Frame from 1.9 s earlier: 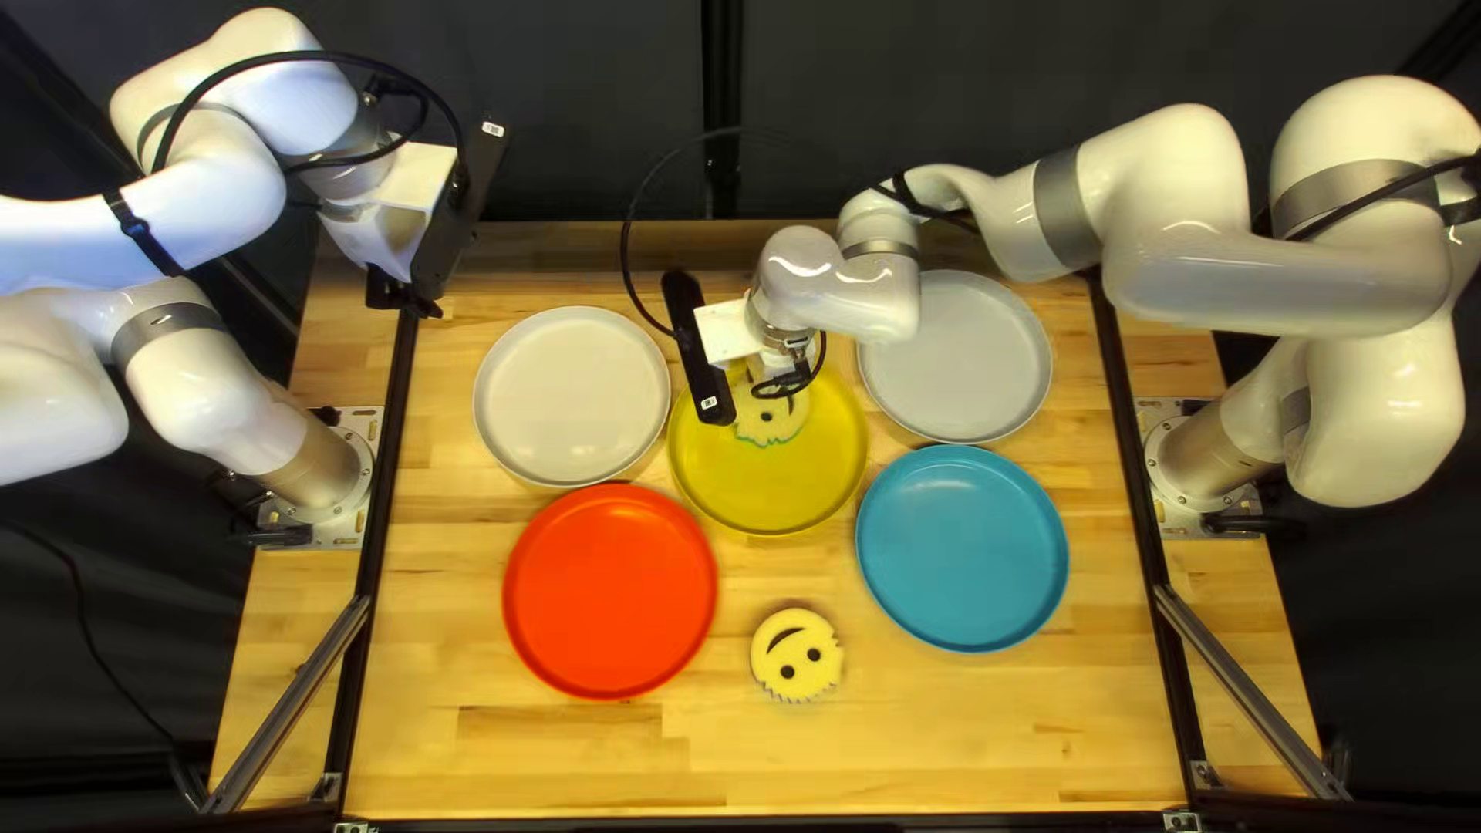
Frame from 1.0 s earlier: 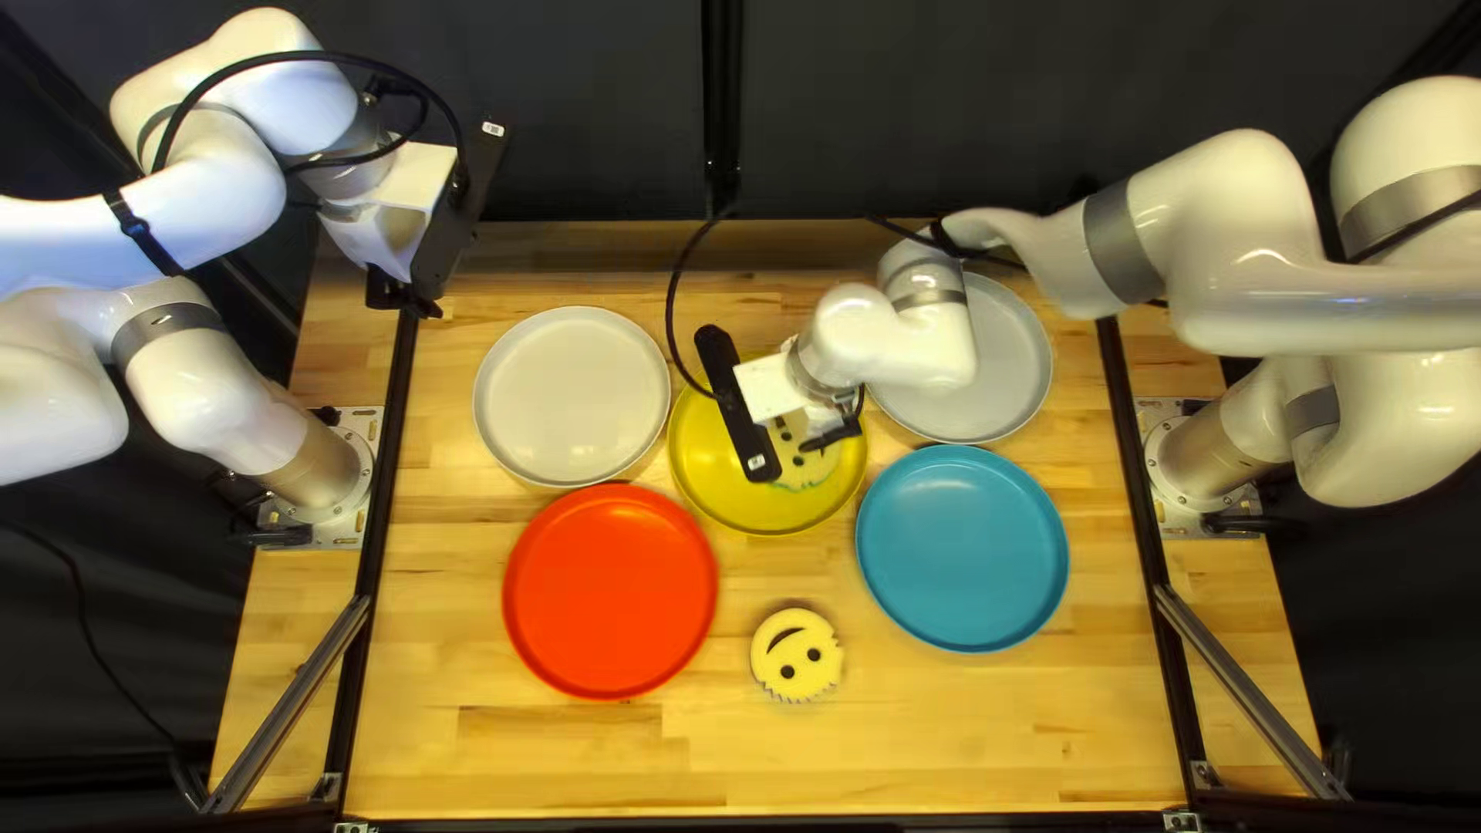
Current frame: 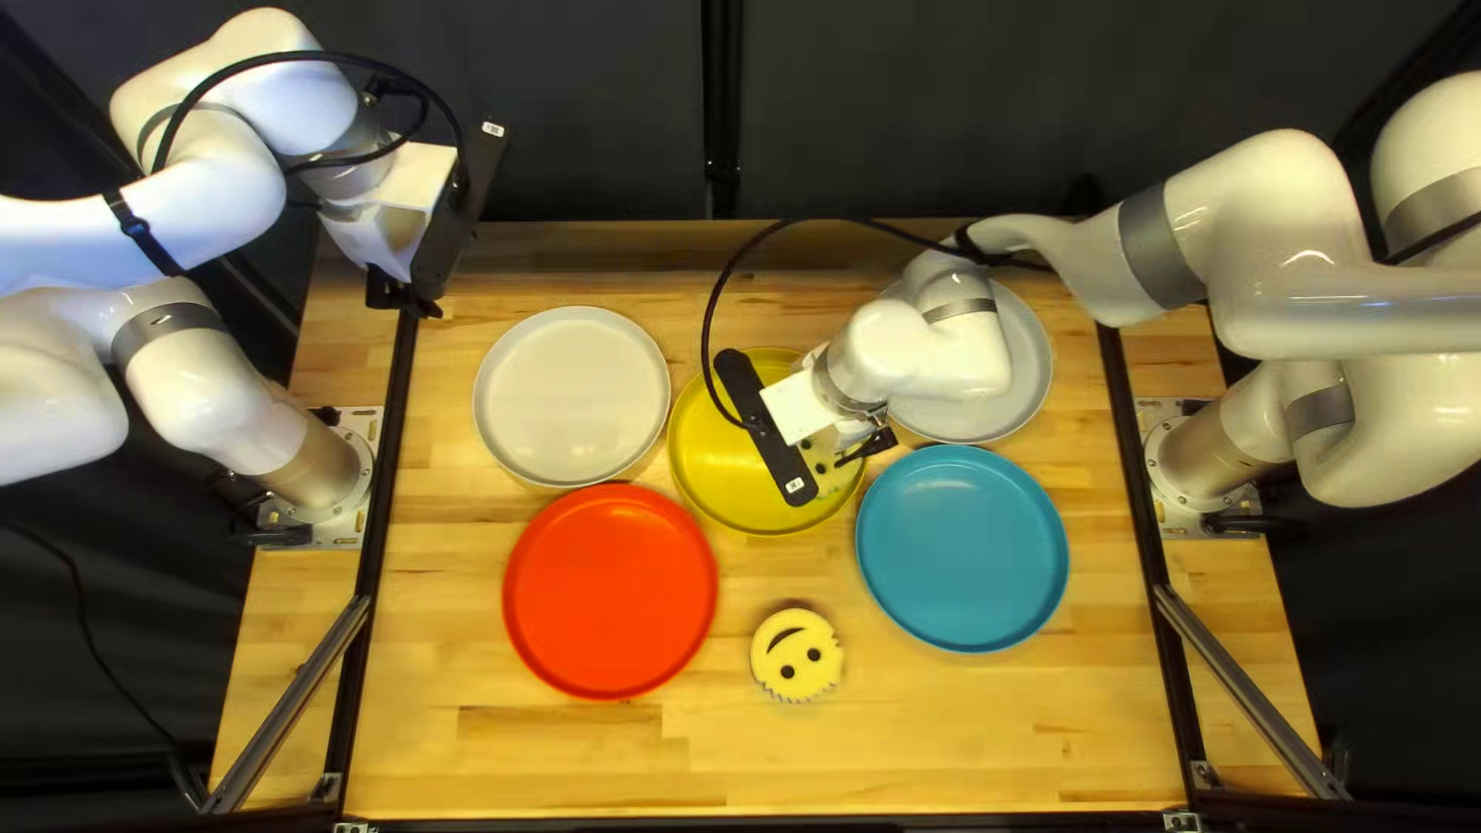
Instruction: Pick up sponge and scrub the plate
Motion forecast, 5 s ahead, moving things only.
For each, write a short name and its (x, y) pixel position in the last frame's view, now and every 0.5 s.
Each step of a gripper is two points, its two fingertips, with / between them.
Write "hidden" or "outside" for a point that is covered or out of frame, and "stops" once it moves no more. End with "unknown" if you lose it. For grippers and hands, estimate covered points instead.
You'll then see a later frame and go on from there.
yellow and green smiley sponge: (824, 456) (775, 418) (784, 458) (770, 463) (755, 468) (753, 473) (794, 471) (760, 450) (767, 437) (785, 433) (759, 433)
robot's right gripper: (808, 422)/(808, 422) (764, 379)/(764, 379) (770, 418)/(770, 418) (776, 420)/(776, 420) (783, 425)/(783, 425) (735, 434)/(735, 434) (792, 427)/(792, 427) (739, 408)/(739, 408) (746, 399)/(746, 399) (798, 398)/(798, 398) (732, 393)/(732, 393)

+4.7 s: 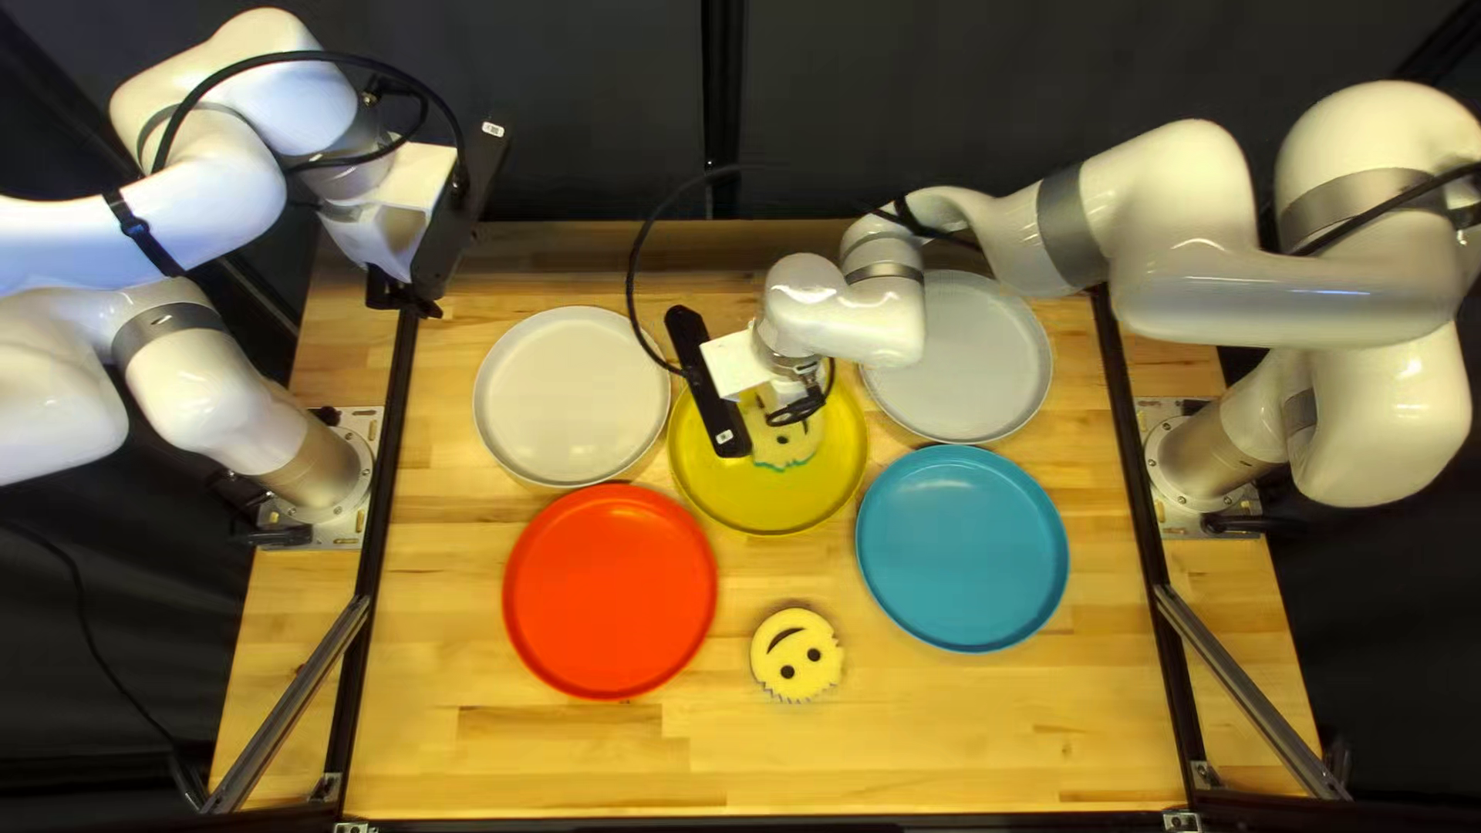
yellow and green smiley sponge: (782, 433) (745, 432) (789, 421) (764, 414) (784, 413) (782, 424) (764, 430) (799, 429) (768, 447) (756, 475) (788, 475)
robot's right gripper: (775, 396)/(775, 396) (732, 395)/(732, 395) (793, 382)/(793, 382) (740, 375)/(740, 375) (770, 374)/(770, 374) (788, 388)/(788, 388) (730, 399)/(730, 399) (799, 393)/(799, 393) (756, 401)/(756, 401) (738, 437)/(738, 437) (785, 435)/(785, 435)

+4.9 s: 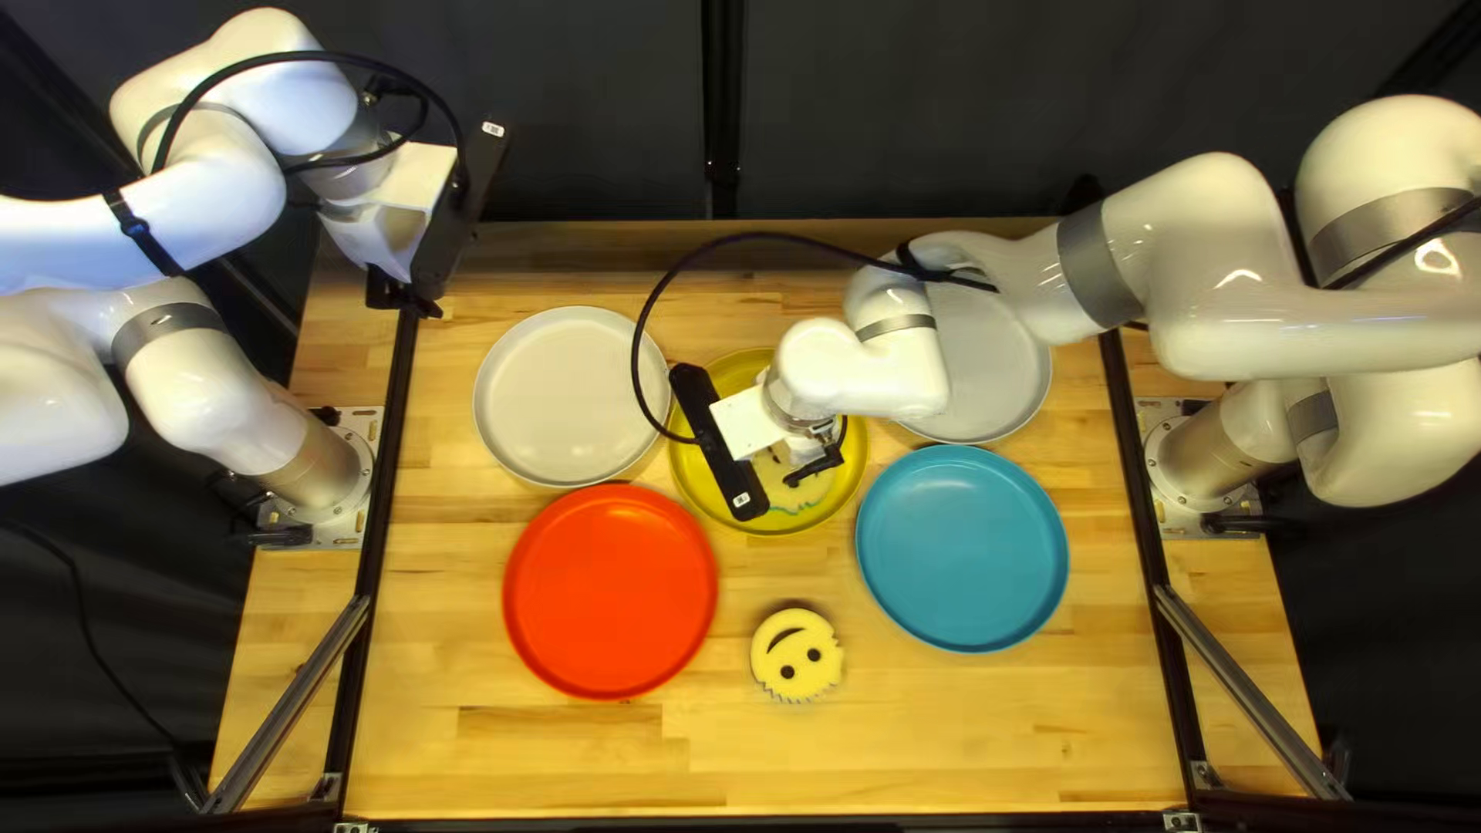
yellow and green smiley sponge: (794, 477) (762, 464) (780, 438) (791, 372) (791, 272) stops
robot's right gripper: (781, 437)/(781, 437) (747, 424)/(747, 424) (754, 407)/(754, 407) (784, 332)/(784, 332) (790, 231)/(790, 231) (830, 252)/(821, 191) (953, 223)/(948, 163) (1095, 198)/(1087, 131) (1131, 203)/(1125, 134) stops

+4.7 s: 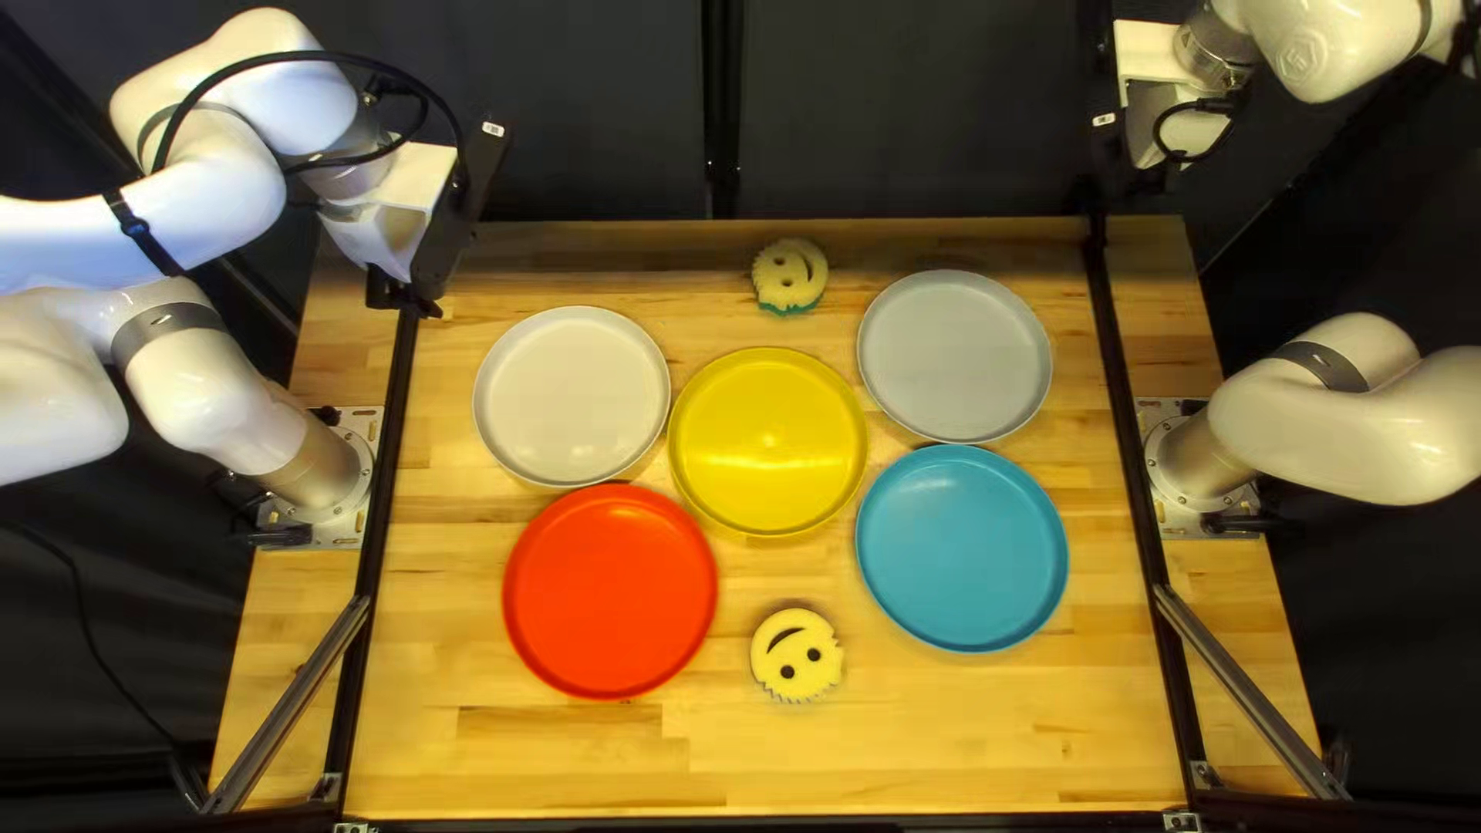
robot's left gripper: (458, 237)/(424, 309) (470, 250)/(435, 322) (573, 332)/(534, 404) (583, 343)/(545, 415) (666, 458)/(625, 531) (713, 521)/(668, 594) (744, 591)/(699, 667) (779, 650)/(731, 724) (786, 658)/(738, 728) (786, 657)/(743, 718) (769, 685)/(769, 685)

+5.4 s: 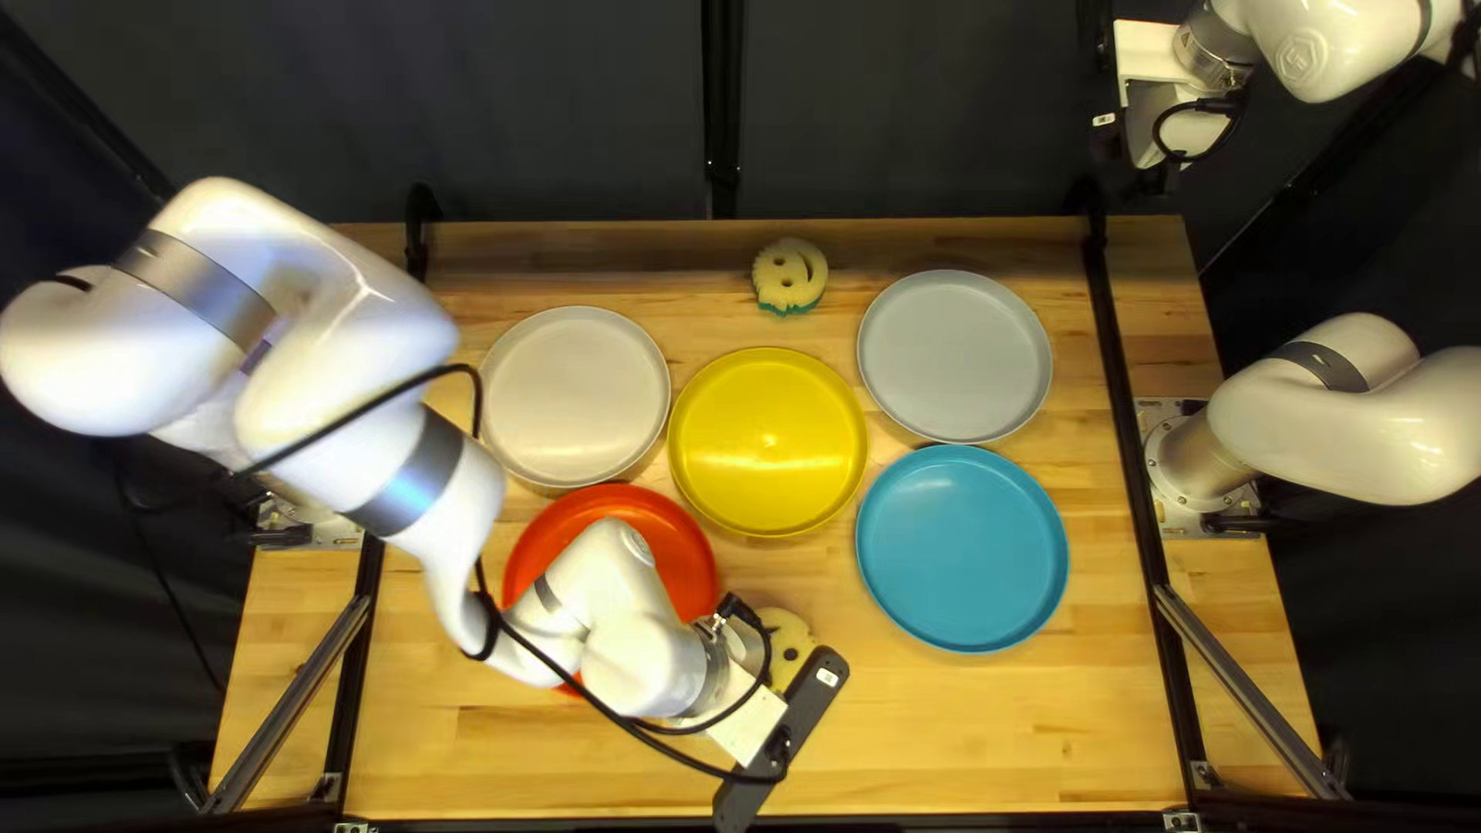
yellow smiley sponge: (773, 650) (691, 625) (635, 621) (638, 622) (642, 595) (636, 577) (636, 604) (623, 606) (603, 596) (591, 595) (588, 608)
robot's left gripper: (753, 678)/(753, 678) (675, 655)/(675, 655) (607, 647)/(607, 647) (615, 654)/(615, 654) (635, 621)/(635, 621) (622, 587)/(622, 587) (626, 642)/(626, 642) (617, 591)/(617, 591) (602, 584)/(602, 584) (571, 632)/(571, 632) (542, 596)/(542, 596)

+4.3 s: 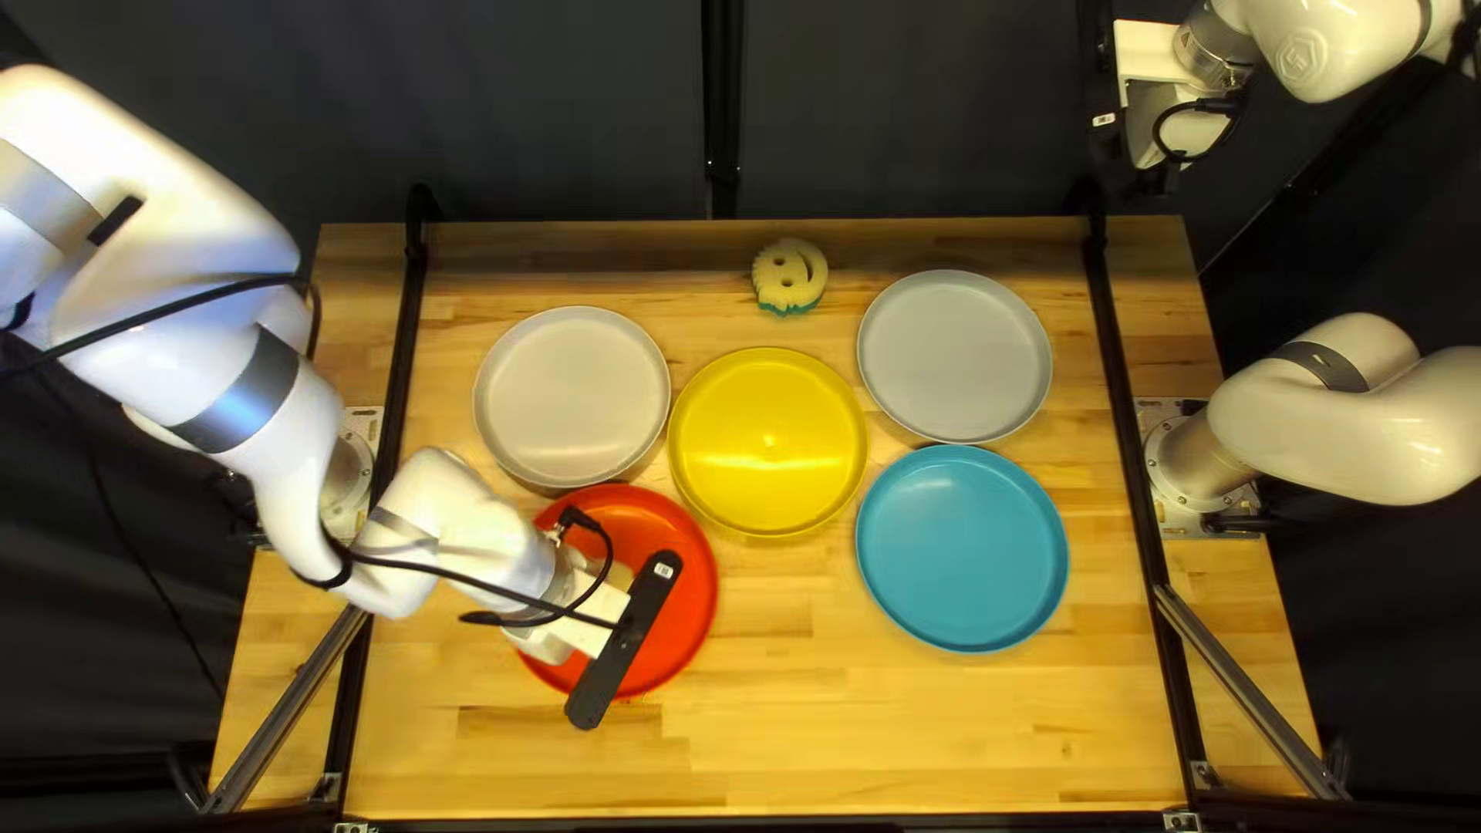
yellow smiley sponge: (592, 590) (589, 602) (586, 615) (582, 620) (584, 560) (598, 577) (628, 591) (651, 599) (639, 603) (651, 590) (662, 576)
robot's left gripper: (586, 625)/(586, 625) (551, 608)/(551, 608) (552, 618)/(552, 618) (573, 664)/(573, 664) (576, 582)/(576, 582) (594, 598)/(594, 598) (599, 665)/(599, 665) (650, 620)/(650, 620) (607, 639)/(607, 639) (587, 641)/(587, 641) (653, 603)/(653, 603)

